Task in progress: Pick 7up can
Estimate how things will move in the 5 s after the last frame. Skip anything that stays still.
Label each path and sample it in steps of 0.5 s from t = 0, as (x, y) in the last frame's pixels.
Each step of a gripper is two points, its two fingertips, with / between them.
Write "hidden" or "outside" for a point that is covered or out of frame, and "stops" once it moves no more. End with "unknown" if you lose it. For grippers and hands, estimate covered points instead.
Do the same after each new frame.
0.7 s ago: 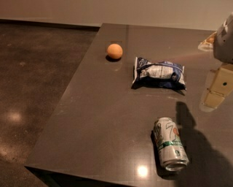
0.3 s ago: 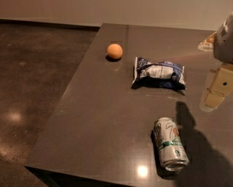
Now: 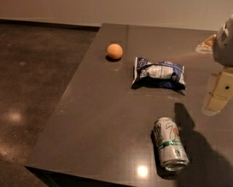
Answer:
white and green 7up can: (170, 144) (170, 144) (170, 144) (170, 144) (170, 144) (170, 144) (167, 143) (162, 141) (159, 132) (156, 119) (153, 103)
robot gripper: (197, 50)/(208, 114) (180, 62)/(210, 130) (162, 78)/(208, 143) (144, 97)/(206, 154) (135, 107)/(203, 157) (131, 114)/(201, 155) (135, 122)/(192, 152) (144, 130)/(179, 148) (147, 124)/(172, 140) (147, 110)/(169, 128) (146, 90)/(166, 112)

